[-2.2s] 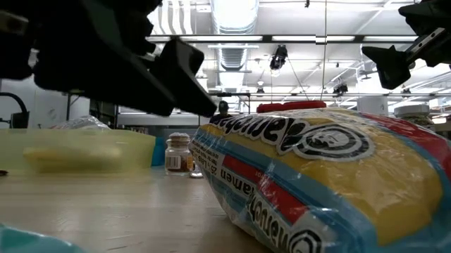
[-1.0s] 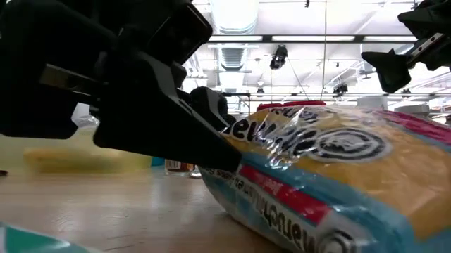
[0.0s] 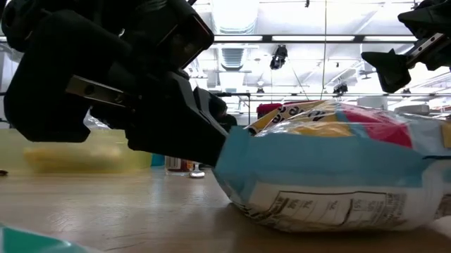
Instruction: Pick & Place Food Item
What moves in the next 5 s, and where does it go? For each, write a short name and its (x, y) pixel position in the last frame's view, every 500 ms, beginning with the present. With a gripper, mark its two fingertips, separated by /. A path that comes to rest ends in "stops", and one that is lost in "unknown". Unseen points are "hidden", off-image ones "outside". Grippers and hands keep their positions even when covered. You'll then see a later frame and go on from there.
yellow and blue ramen packet: (338, 167) (259, 165) (188, 140) (180, 110) (176, 71) (166, 40) (156, 30) (141, 31) (117, 63) (114, 87) (112, 111)
robot's left gripper: (244, 161)/(244, 161) (205, 138)/(205, 138) (197, 104)/(197, 104) (183, 66)/(183, 66) (174, 42)/(174, 42) (158, 7)/(158, 7) (153, 5)/(153, 5) (139, 8)/(139, 8) (117, 46)/(117, 46) (101, 79)/(101, 79) (106, 97)/(106, 97)

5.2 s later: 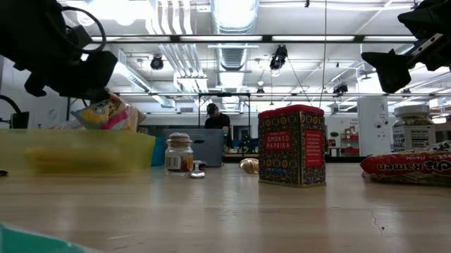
robot's left gripper: (110, 100)/(110, 100) (105, 110)/(111, 109) (104, 104)/(122, 102) (125, 70)/(142, 68) (157, 46)/(172, 40) (192, 26)/(199, 11) (237, 28)/(240, 9) (299, 56)/(315, 43) (332, 85)/(356, 79) (344, 125)/(371, 127) (347, 83)/(370, 81)

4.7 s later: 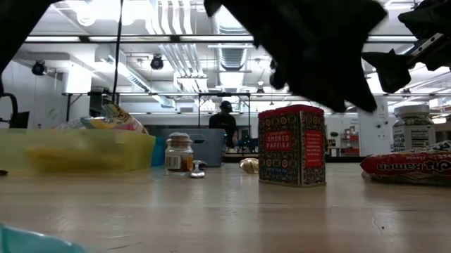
red ramen packet: (417, 164) (417, 164) (417, 164) (417, 164) (415, 164) (414, 164) (414, 163) (407, 161) (388, 160) (348, 162) (249, 163)
smoked paprika tin: (292, 146) (292, 146) (292, 146) (289, 146) (276, 146) (268, 145) (268, 145) (263, 145) (249, 145) (217, 145) (163, 145)
robot's left gripper: (344, 105)/(371, 103) (358, 77)/(386, 72) (368, 105)/(394, 105) (389, 124)/(414, 120) (366, 154)/(387, 158) (364, 156)/(384, 160) (375, 155)/(379, 156) (375, 149)/(375, 149) (341, 135)/(341, 135) (286, 152)/(286, 152) (168, 154)/(168, 154)

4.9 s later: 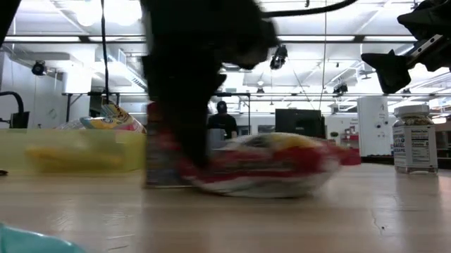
red ramen packet: (266, 164) (179, 157) (101, 147) (48, 128) (20, 96) (11, 62) (13, 50) (23, 55) (40, 76) (39, 105) (35, 120)
smoked paprika tin: (173, 145) (121, 145) (85, 145) (73, 145) (65, 145) (61, 145) stops
robot's left gripper: (196, 161)/(196, 161) (107, 131)/(107, 131) (48, 114)/(48, 114) (25, 83)/(25, 83) (22, 18)/(22, 18) outside outside (1, 1)/(1, 1) (50, 44)/(50, 44) (42, 90)/(42, 90) (56, 94)/(56, 94)

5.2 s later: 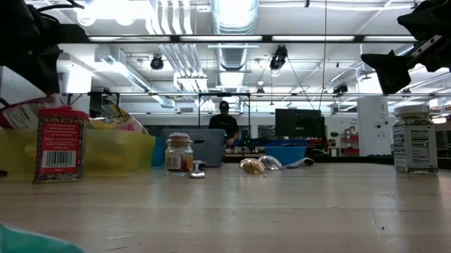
robot's left gripper: (54, 94)/(59, 93) (55, 82)/(77, 73) (69, 71)/(89, 61) (112, 53)/(121, 38) (114, 55)/(128, 38) (109, 68)/(131, 52) (91, 70)/(125, 54) (79, 76)/(123, 63) (11, 78)/(76, 80) (34, 100)/(89, 100) (39, 107)/(91, 106)

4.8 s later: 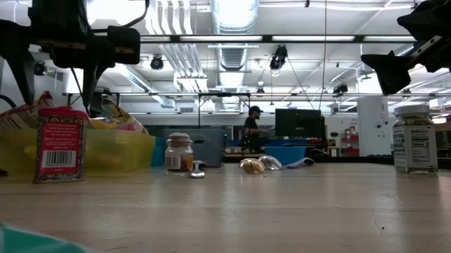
smoked paprika tin: (61, 145) (61, 145) (61, 145) (56, 145) (58, 145) (61, 142) (63, 139) (99, 106) (153, 86) (174, 80) (179, 100)
robot's left gripper: (33, 105)/(87, 105) (38, 112)/(89, 111) (39, 136)/(91, 132) (39, 150)/(88, 145) (46, 149)/(86, 144) (47, 149)/(87, 144) (52, 146)/(91, 140) (91, 114)/(123, 108) (150, 92)/(170, 84) (170, 85)/(185, 77) (181, 104)/(196, 98)

